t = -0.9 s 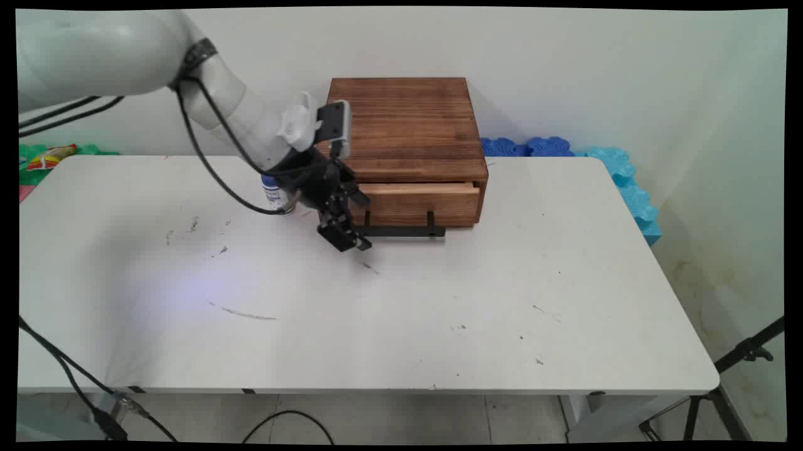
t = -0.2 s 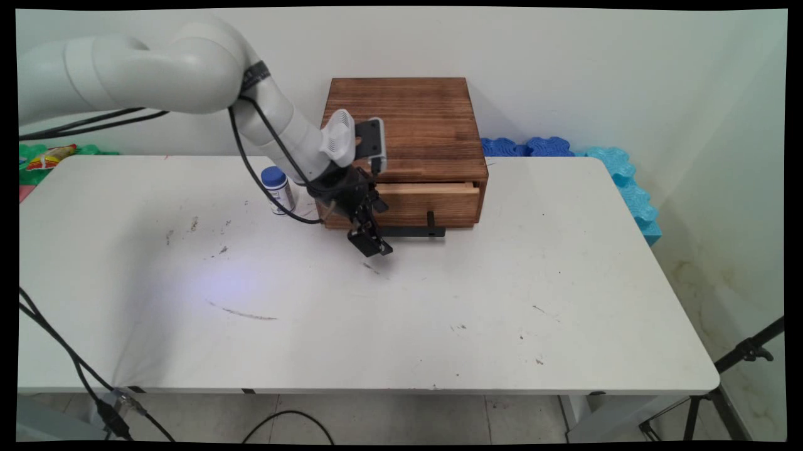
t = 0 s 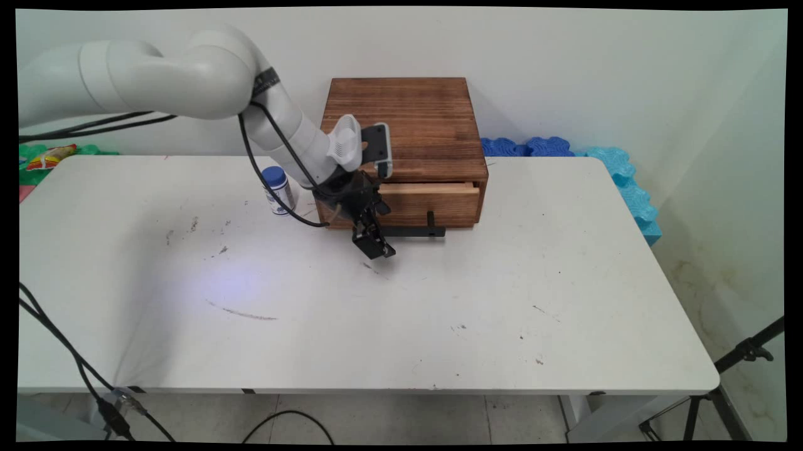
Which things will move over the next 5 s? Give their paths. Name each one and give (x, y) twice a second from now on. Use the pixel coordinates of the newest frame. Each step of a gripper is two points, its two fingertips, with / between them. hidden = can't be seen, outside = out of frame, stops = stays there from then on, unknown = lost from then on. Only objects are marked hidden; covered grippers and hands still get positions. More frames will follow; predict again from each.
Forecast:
wooden drawer with black handle: (399, 158) (399, 158) (399, 158) (399, 158) (399, 163) (399, 173) (400, 184) (401, 196) (401, 212) (402, 228) (403, 242)
blue snack packet: hidden hidden hidden hidden hidden hidden hidden (408, 192) (408, 206) (408, 220) (409, 232)
small orange and green toy: hidden hidden hidden hidden hidden hidden hidden (401, 218) (401, 233) (401, 248) (401, 261)
black robot gripper: (389, 212)/(394, 253) (394, 218)/(399, 260) (397, 225)/(401, 266) (398, 230)/(403, 271) (398, 236)/(404, 278) (398, 250)/(404, 294) (398, 264)/(404, 310) (398, 280)/(404, 329) (398, 301)/(405, 353) (399, 323)/(406, 378) (399, 343)/(406, 399)

